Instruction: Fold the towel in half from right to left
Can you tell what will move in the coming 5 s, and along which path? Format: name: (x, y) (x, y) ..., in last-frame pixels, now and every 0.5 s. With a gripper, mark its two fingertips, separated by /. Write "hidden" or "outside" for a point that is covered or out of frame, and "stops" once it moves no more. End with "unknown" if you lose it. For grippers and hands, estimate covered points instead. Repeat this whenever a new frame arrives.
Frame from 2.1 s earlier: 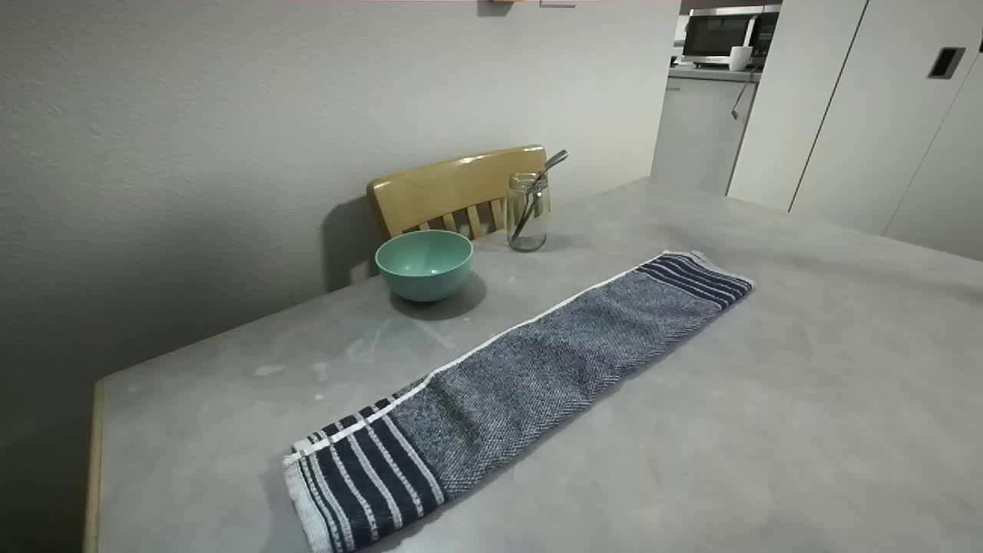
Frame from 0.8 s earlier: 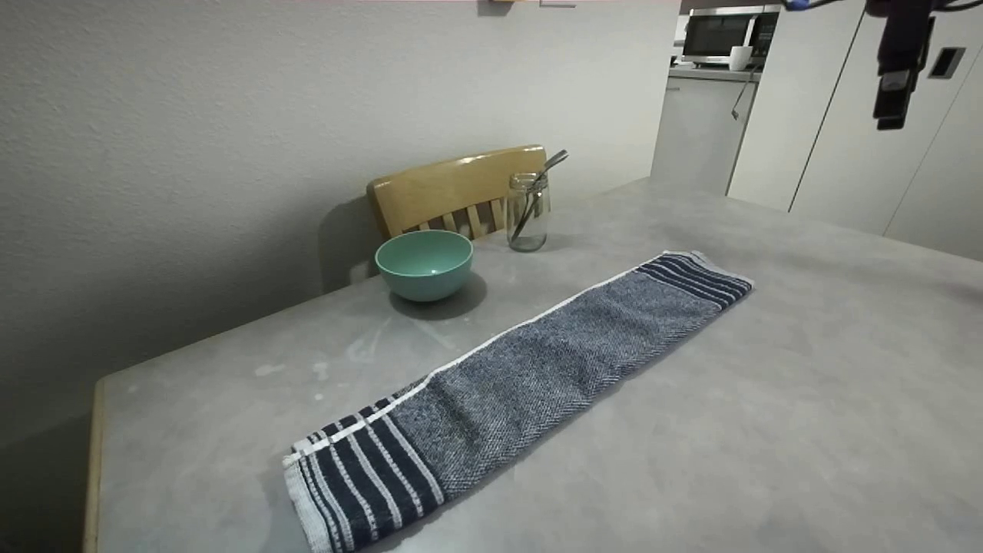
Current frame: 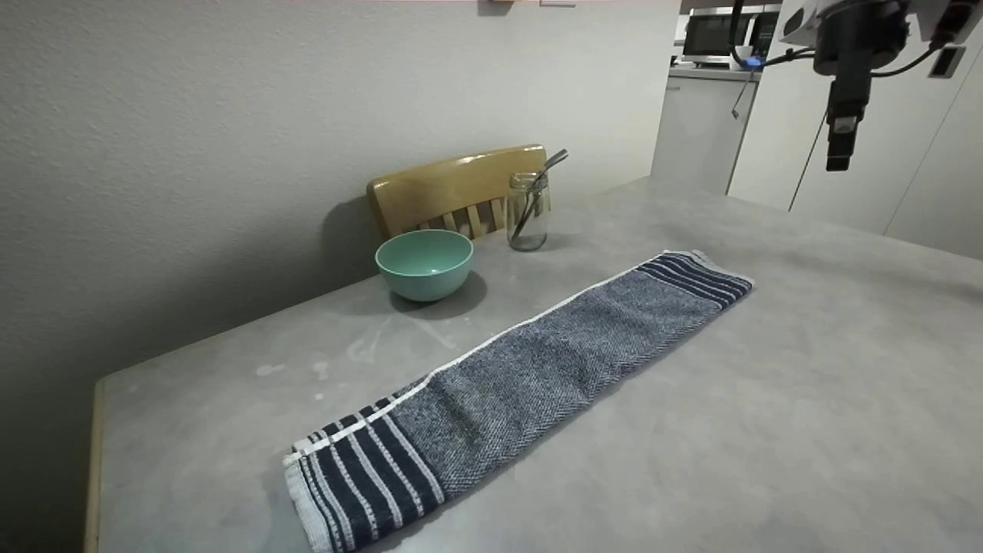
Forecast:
blue striped towel: (515, 389) (515, 389) (515, 389) (515, 389) (515, 389) (515, 389) (515, 389) (515, 389) (515, 389) (515, 389) (536, 377)
gripper: (836, 172)/(841, 159) (809, 170)/(809, 165) (765, 197)/(762, 198) (747, 206)/(745, 207) (721, 227)/(716, 231) (705, 251)/(685, 256) (715, 256)/(685, 266) (712, 268)/(681, 275) (710, 269)/(682, 269) (700, 271)/(689, 271) (702, 261)/(699, 262)

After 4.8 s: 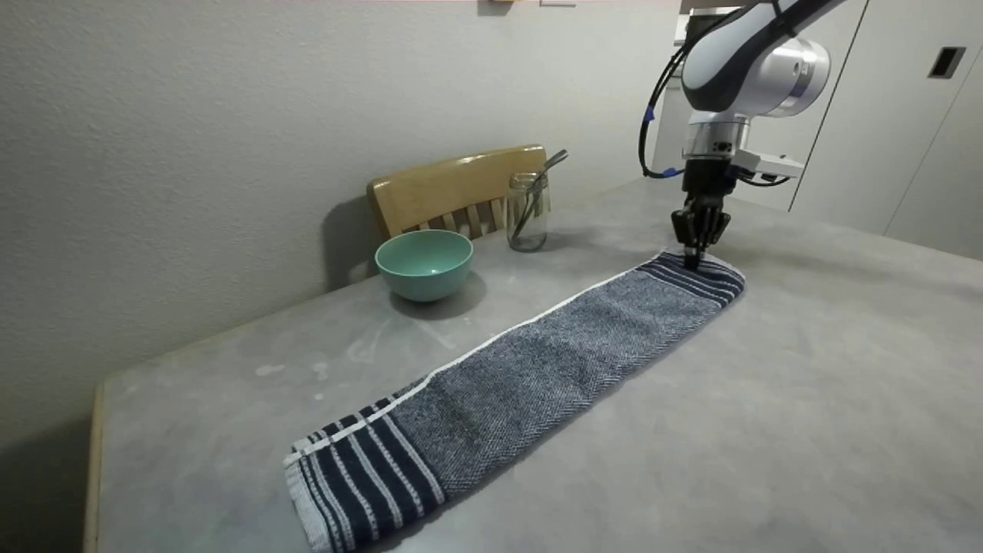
blue striped towel: (515, 389) (572, 357) (679, 304) (709, 290) (701, 290) (686, 289) (674, 291) (664, 291) (655, 289) (649, 290) (642, 298)
gripper: (695, 270)/(692, 270) (727, 235)/(726, 236) (795, 191)/(795, 193) (801, 168)/(801, 169) (759, 170)/(759, 171) (716, 185)/(716, 186) (687, 194)/(687, 195) (661, 205)/(661, 206) (642, 201)/(643, 202) (632, 207)/(632, 208) (620, 230)/(621, 230)

